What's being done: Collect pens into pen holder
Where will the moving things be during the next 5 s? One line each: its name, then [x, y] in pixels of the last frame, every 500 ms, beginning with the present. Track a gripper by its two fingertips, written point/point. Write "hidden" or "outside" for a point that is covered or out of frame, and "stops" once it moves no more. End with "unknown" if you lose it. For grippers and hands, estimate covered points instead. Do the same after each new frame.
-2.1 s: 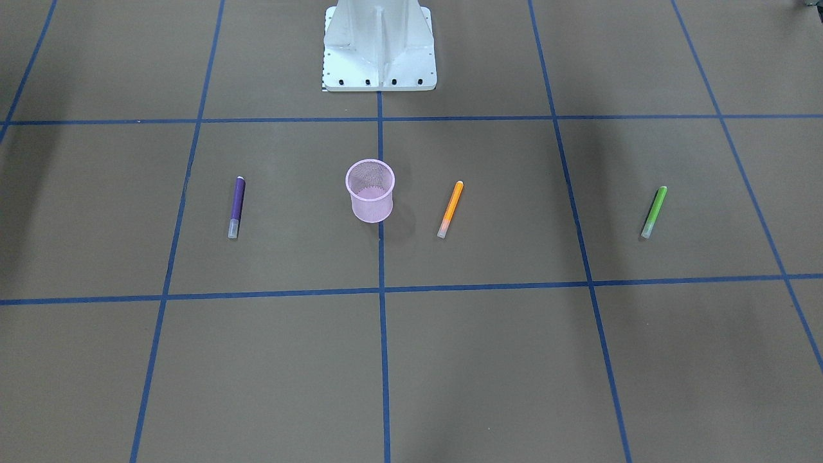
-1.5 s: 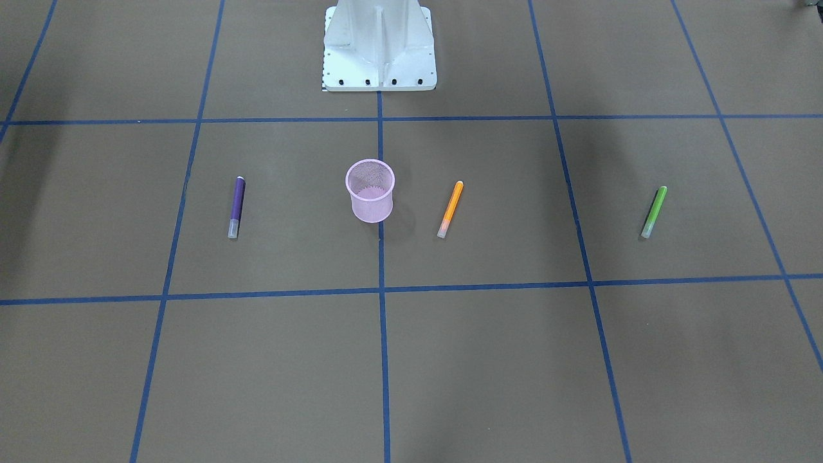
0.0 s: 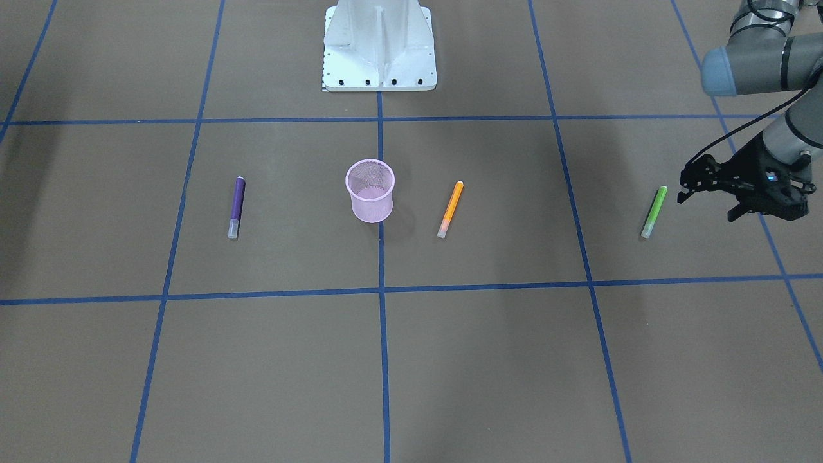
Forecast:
green pen: [655, 212] [655, 212] [655, 212] [655, 212] [655, 212] [655, 212] [655, 212] [650, 212] [645, 211] [640, 211] [627, 212]
robot's left gripper: [715, 224]/[670, 207] [687, 234]/[644, 219] [680, 236]/[639, 221] [675, 236]/[636, 221] [670, 234]/[635, 221] [664, 230]/[632, 218] [661, 227]/[635, 217] [651, 222]/[644, 219] [646, 217]/[638, 214] [641, 218]/[634, 215] [619, 217]/[611, 214]

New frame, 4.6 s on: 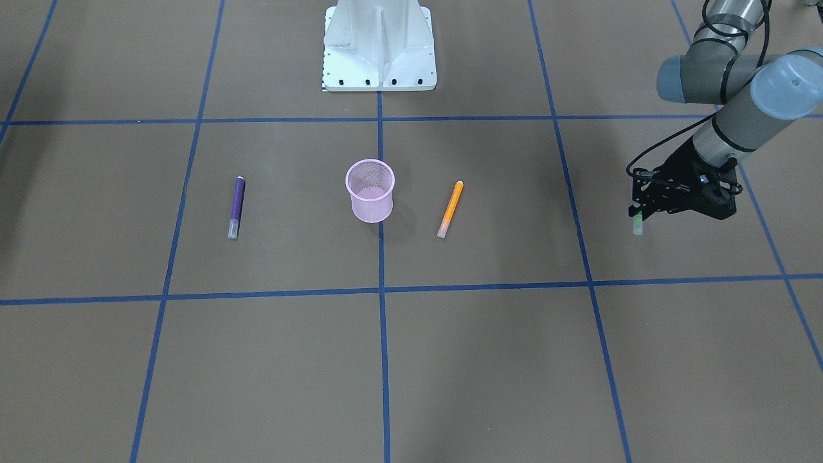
green pen: [639, 211] [623, 212] [607, 213] [591, 215] [588, 216] [585, 216] [582, 217] [580, 217] [570, 217] [516, 216] [444, 195]
robot's left gripper: [638, 218]/[630, 215] [615, 217]/[607, 214] [609, 226]/[600, 223] [594, 228]/[584, 224] [586, 229]/[577, 226] [585, 230]/[575, 227] [585, 230]/[575, 227] [585, 230]/[575, 227] [581, 230]/[571, 226] [521, 228]/[511, 225] [425, 194]/[415, 190]

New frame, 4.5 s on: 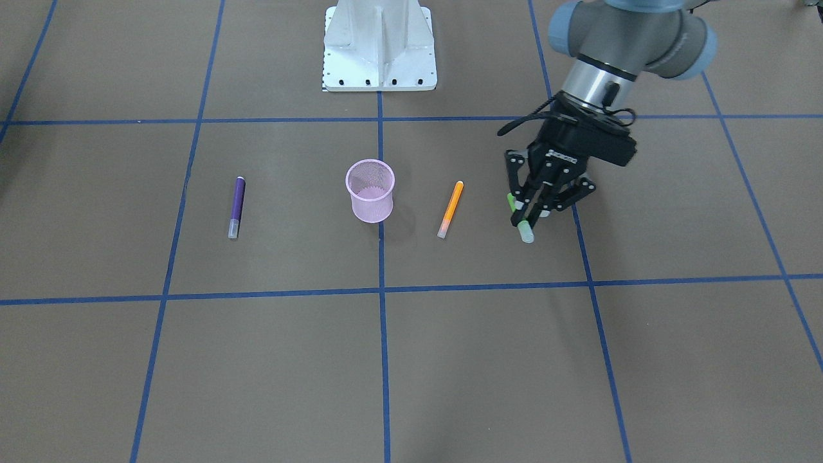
green pen: [519, 217] [448, 196] [379, 175] [373, 180] [368, 185] stops
robot's left gripper: [527, 229]/[517, 226] [429, 196]/[420, 192] [383, 187]/[374, 184] [375, 205]/[366, 201] [366, 191]/[358, 187] [361, 184]/[353, 180] [367, 188]/[350, 179] [378, 193]/[346, 176] [418, 214]/[373, 193] [462, 220]/[414, 201] [474, 223]/[426, 206]

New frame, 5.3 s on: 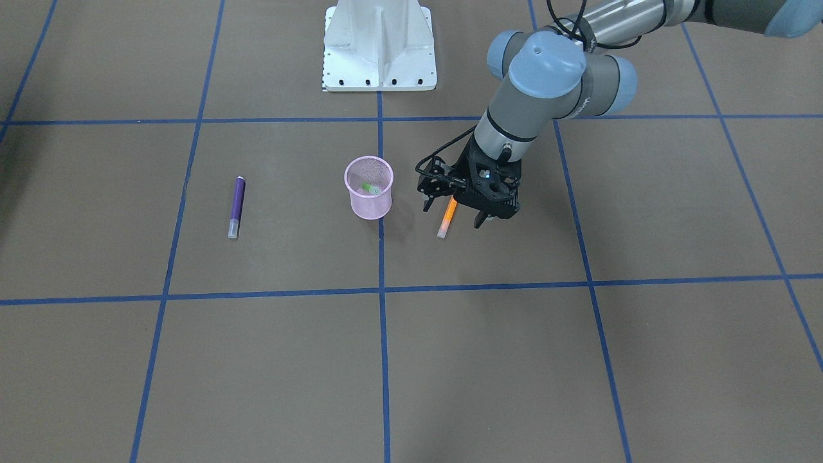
orange pen: [450, 210] [450, 210] [450, 210] [450, 210] [450, 210] [450, 210] [450, 210] [450, 210] [453, 210] [469, 218] [493, 231]
yellow pen: hidden hidden hidden hidden hidden [4, 238] [5, 237] [6, 237] [66, 222] [160, 202] [263, 181]
robot's left gripper: [473, 225]/[426, 208] [465, 226]/[422, 211] [462, 225]/[421, 211] [465, 228]/[425, 215] [464, 228]/[429, 217] [459, 226]/[436, 219] [457, 224]/[436, 218] [454, 222]/[438, 218] [451, 218]/[443, 216] [461, 226]/[453, 224] [488, 238]/[480, 236]
robot's right gripper: outside outside outside outside outside outside outside outside [51, 222]/[41, 231] [146, 207]/[138, 217] [246, 184]/[239, 194]

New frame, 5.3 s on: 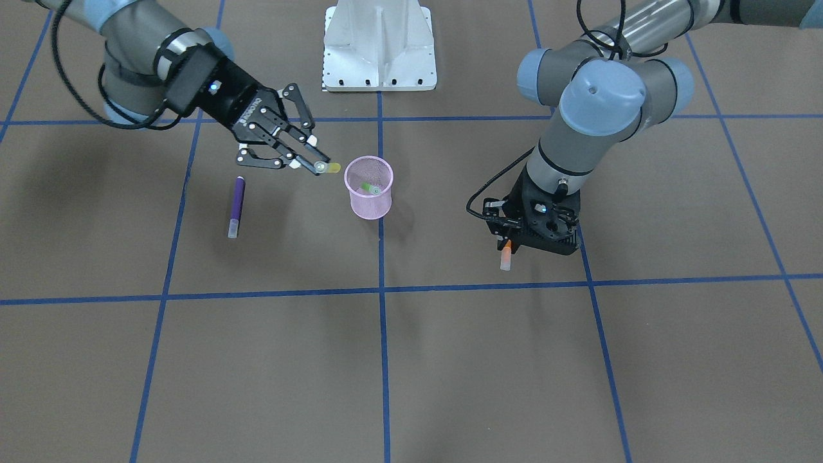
orange pen: [508, 239] [534, 245] [553, 245] [571, 246] [589, 249] [599, 255] [609, 261] [618, 268] [589, 269] [555, 264] [519, 254]
yellow pen: [327, 167] [369, 163] [376, 165] [369, 173] [360, 181] stops
robot's left gripper: [508, 248]/[499, 246] [536, 258]/[526, 255] [564, 260]/[554, 257] [584, 265]/[572, 262] [592, 264]/[580, 261] [625, 267]/[612, 264] [655, 280]/[642, 278] [630, 280]/[619, 278] [592, 280]/[582, 279] [573, 287]/[563, 286] [536, 272]/[526, 270]
robot's right gripper: [325, 166]/[318, 175] [379, 158]/[372, 166] [384, 165]/[377, 172] [381, 175]/[375, 181] [389, 165]/[366, 187] [383, 145]/[340, 178] [300, 162]/[248, 183] [236, 181]/[183, 184] [236, 204]/[185, 203] [247, 205]/[198, 207] [252, 206]/[205, 210]

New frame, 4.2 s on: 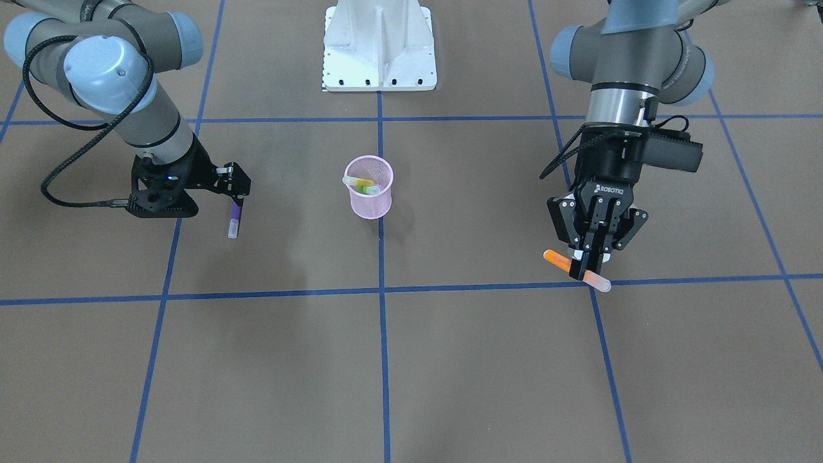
orange pen: [577, 270] [541, 260] [505, 250] [478, 239] [470, 235] [467, 234] [467, 234] [467, 234] [448, 219] [422, 198] [397, 178]
robot's left gripper: [585, 283]/[575, 282] [562, 284]/[551, 282] [512, 261]/[502, 258] [480, 246]/[471, 243] [473, 243]/[464, 240] [473, 244]/[464, 241] [473, 244]/[463, 241] [472, 244]/[463, 241] [470, 242]/[461, 238] [428, 210]/[419, 207] [401, 186]/[393, 182]
robot's right gripper: [243, 204]/[193, 205] [249, 204]/[201, 207] [254, 210]/[208, 215] [251, 216]/[209, 220] [250, 217]/[216, 220] [250, 216]/[218, 219] [247, 218]/[222, 220] [240, 219]/[232, 219] [241, 215]/[232, 216] [230, 217]/[221, 218] [230, 217]/[221, 218]

